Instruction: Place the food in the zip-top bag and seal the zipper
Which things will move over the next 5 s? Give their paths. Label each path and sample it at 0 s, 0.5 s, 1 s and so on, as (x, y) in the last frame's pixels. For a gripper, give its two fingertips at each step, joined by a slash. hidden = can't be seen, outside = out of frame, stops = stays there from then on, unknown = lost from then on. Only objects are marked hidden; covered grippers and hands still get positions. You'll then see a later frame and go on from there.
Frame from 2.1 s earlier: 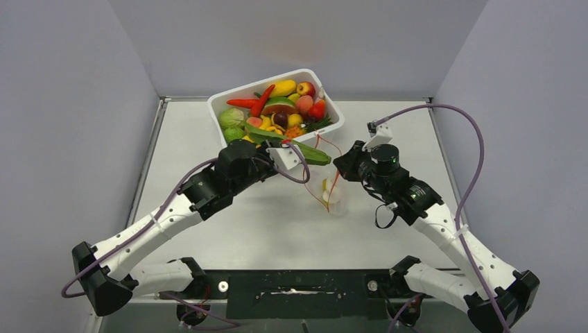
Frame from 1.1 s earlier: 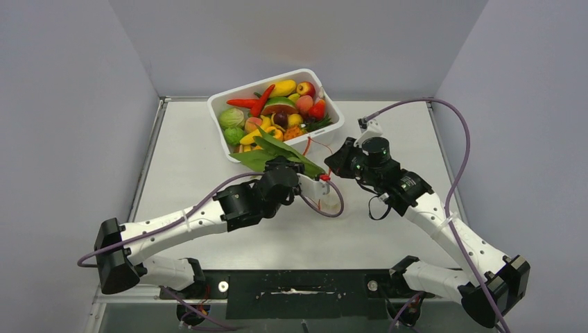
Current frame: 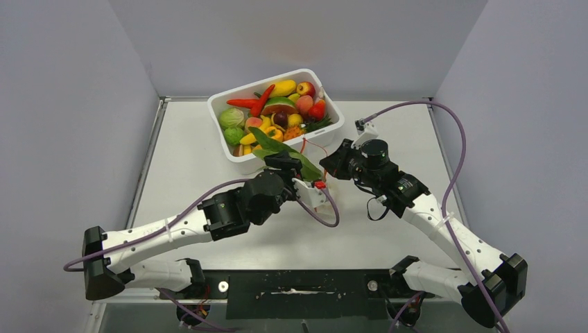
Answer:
clear zip-top bag with orange zipper: (320, 179) (321, 181) (323, 183) (326, 183) (330, 182) (330, 182) (325, 185) (310, 189) (304, 192) stops
green leafy vegetable: (289, 161) (294, 171) (297, 183) (300, 186) (303, 184) (304, 183) (301, 185) (296, 185) (296, 194) (287, 196) (296, 200)
robot's left gripper: (288, 152)/(293, 170) (289, 153)/(293, 171) (280, 149)/(295, 166) (251, 156)/(271, 161) (273, 174)/(292, 178) (286, 181)/(302, 185) (299, 183)/(299, 183) (300, 159)/(300, 159) (308, 184)/(308, 184) (294, 162)/(298, 164) (272, 172)/(281, 175)
robot's right gripper: (322, 162)/(322, 162) (321, 162)/(321, 162) (321, 163)/(321, 163) (325, 160)/(325, 160) (330, 158)/(330, 158) (331, 156)/(331, 156) (328, 160)/(328, 160) (317, 164)/(317, 164) (314, 169)/(314, 169) (309, 168)/(309, 168) (314, 166)/(314, 166)

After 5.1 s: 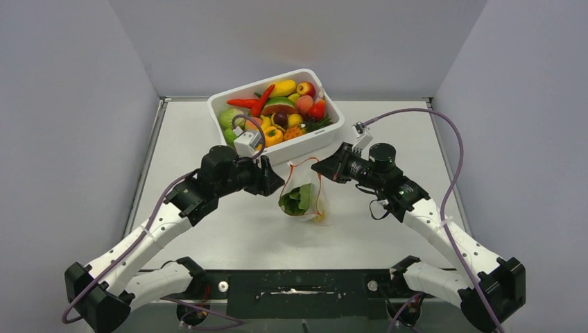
clear zip-top bag with orange zipper: (304, 191) (304, 187) (291, 171) (294, 181) (291, 187) (281, 187) (279, 190) stops
green leafy vegetable: (298, 201) (300, 196) (299, 183) (296, 189) (290, 194) (281, 196) (278, 198) stops
robot's left gripper: (273, 177)/(283, 181) (288, 180)/(290, 181) (287, 153)/(287, 153) (283, 162)/(283, 162) (275, 171)/(275, 171) (267, 173)/(267, 173) (265, 179)/(265, 179) (266, 181)/(266, 181) (265, 181)/(265, 181) (262, 180)/(262, 180) (261, 177)/(261, 177)
robot's right gripper: (314, 166)/(314, 166) (313, 166)/(313, 166) (321, 153)/(321, 153) (319, 155)/(319, 155) (314, 161)/(318, 161) (316, 120)/(327, 120) (325, 103)/(336, 104) (317, 99)/(329, 101) (315, 104)/(328, 107) (318, 104)/(324, 106) (322, 102)/(328, 103)

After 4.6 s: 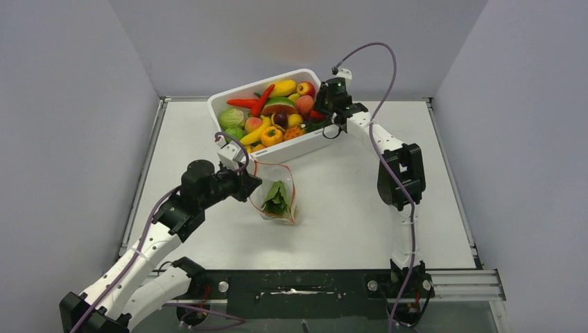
clear zip-top bag with orange zipper: (275, 192) (276, 190) (276, 187) (274, 185) (274, 185) (273, 185) (273, 185) (273, 185) (272, 186) (277, 188) (286, 187)
red-orange pear: (317, 111) (321, 109) (317, 117) (299, 137) (282, 158) (271, 176) (268, 181) (272, 176) (272, 174) (271, 174) hidden
robot's left gripper: (261, 179)/(261, 179) (262, 176)/(262, 176) (262, 173)/(262, 173) (263, 168)/(263, 168) (262, 167)/(262, 167) (262, 167)/(262, 167) (263, 167)/(263, 167) (261, 166)/(261, 166) (260, 165)/(260, 165) (261, 163)/(261, 163) (262, 166)/(267, 166)
robot's right gripper: (318, 104)/(325, 106) (323, 101)/(329, 102) (326, 109)/(331, 109) (303, 132)/(308, 130) (281, 164)/(285, 162) (271, 181)/(275, 178) (275, 172)/(279, 169) (279, 173)/(290, 166) (280, 182)/(290, 177) (285, 175)/(285, 175) (292, 172)/(292, 172)

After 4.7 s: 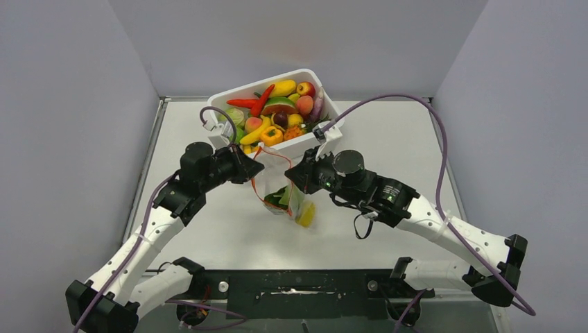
clear zip-top bag with orange zipper: (283, 188) (288, 187) (294, 186) (291, 185) (288, 183) (281, 182) (278, 180) (274, 185) stops
red-orange pear: hidden hidden (284, 175) (285, 171) (287, 167) (277, 167) (272, 166) (260, 171) stops
robot's left gripper: (263, 165)/(263, 165) (264, 174)/(270, 174) (265, 189)/(274, 189) (266, 193)/(271, 192) (264, 182)/(264, 182) (262, 174)/(262, 174) (262, 166)/(262, 166) (260, 175)/(260, 175) stops
robot's right gripper: (288, 171)/(288, 171) (299, 169)/(299, 169) (300, 163)/(300, 163) (297, 159)/(297, 159) (296, 159)/(298, 159) (307, 129)/(319, 128) (328, 122)/(340, 122) (322, 114)/(331, 114) (306, 102)/(320, 102) (299, 105)/(316, 105) (296, 101)/(313, 101)

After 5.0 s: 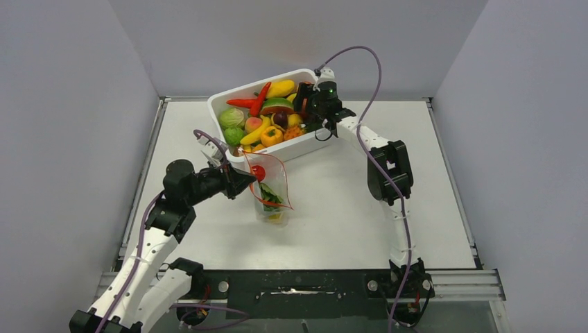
orange-pink peach: (304, 107) (302, 110) (300, 114) (298, 114) hidden hidden (309, 103) (299, 117) (276, 140) (262, 158) (263, 170)
robot's right gripper: (296, 101)/(313, 101) (304, 100)/(313, 100) (297, 105)/(311, 103) (289, 108)/(305, 104) (288, 119)/(302, 114) (291, 113)/(304, 109) (297, 102)/(311, 98) (284, 120)/(300, 114) (269, 144)/(282, 136) (254, 170)/(268, 160) (253, 174)/(271, 163)

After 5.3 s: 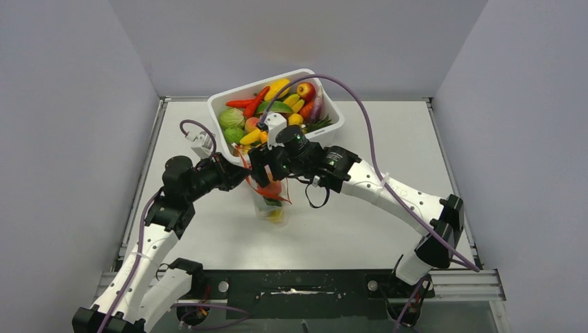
clear zip-top bag with orange zipper: (268, 186) (268, 186) (273, 186) (278, 186) (283, 186) (283, 188) stops
red-orange pear: (255, 173) (255, 173) (263, 171) (270, 170) stops
orange-pink peach: (269, 185) (267, 184) (272, 181) (276, 178) (280, 175) (278, 175) stops
robot's left gripper: (250, 169)/(250, 169) (250, 170)/(250, 170) (251, 170)/(251, 170) (259, 159)/(259, 159) (265, 176)/(265, 176) (263, 178)/(263, 178) (263, 183)/(263, 183) (263, 184)/(263, 184) (261, 183)/(261, 183) stops
robot's right gripper: (254, 174)/(272, 161) (267, 164)/(278, 157) (281, 162)/(281, 162) (297, 146)/(297, 146) (292, 166)/(292, 165) (295, 145)/(307, 140) (315, 118)/(325, 117) (321, 107)/(330, 106) (314, 102)/(324, 101) (314, 102)/(325, 102) (315, 106)/(322, 106)

